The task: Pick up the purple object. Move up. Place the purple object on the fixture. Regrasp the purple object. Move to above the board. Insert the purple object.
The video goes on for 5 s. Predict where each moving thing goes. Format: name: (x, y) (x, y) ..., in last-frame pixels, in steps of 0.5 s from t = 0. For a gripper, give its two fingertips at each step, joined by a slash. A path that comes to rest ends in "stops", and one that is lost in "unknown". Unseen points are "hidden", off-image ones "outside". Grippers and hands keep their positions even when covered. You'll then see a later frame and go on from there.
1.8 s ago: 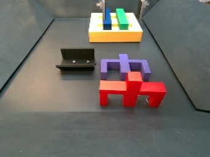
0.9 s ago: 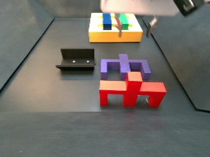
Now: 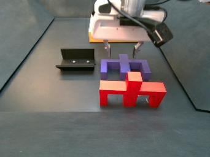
purple three-pronged block: (125, 67) (123, 67) (122, 67) (121, 67) (120, 66) (121, 57) (113, 48) (102, 40) (92, 41) (82, 44) (76, 48)
gripper: (109, 55)/(132, 56) (114, 61)/(127, 61) (115, 61)/(125, 62) (114, 60)/(124, 61) (114, 60)/(124, 61) (114, 49)/(125, 50) (105, 42)/(116, 43) (97, 32)/(108, 32) (86, 29)/(97, 30) (76, 32)/(87, 33) (69, 38)/(79, 39)

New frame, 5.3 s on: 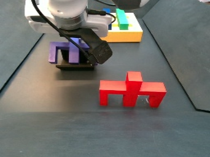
gripper: (68, 39)/(79, 40) (62, 39)/(86, 41) (59, 33)/(84, 36) (58, 32)/(83, 34) (58, 33)/(83, 34) (59, 32)/(84, 34) (57, 35)/(82, 37) (61, 40)/(86, 42) (60, 40)/(85, 42) (62, 43)/(86, 44) (69, 43)/(79, 43)

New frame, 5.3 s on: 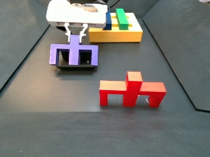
purple three-pronged block: (74, 51) (75, 51) (75, 51) (71, 27) hidden hidden hidden hidden hidden (113, 0) (114, 1)
gripper: (69, 43)/(80, 43) (70, 43)/(80, 43) (71, 43)/(81, 43) (66, 18)/(79, 18) outside outside outside outside outside outside outside

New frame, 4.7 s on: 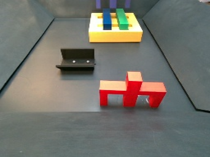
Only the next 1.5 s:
purple three-pronged block: (113, 0) (114, 1) (114, 4) (114, 7)

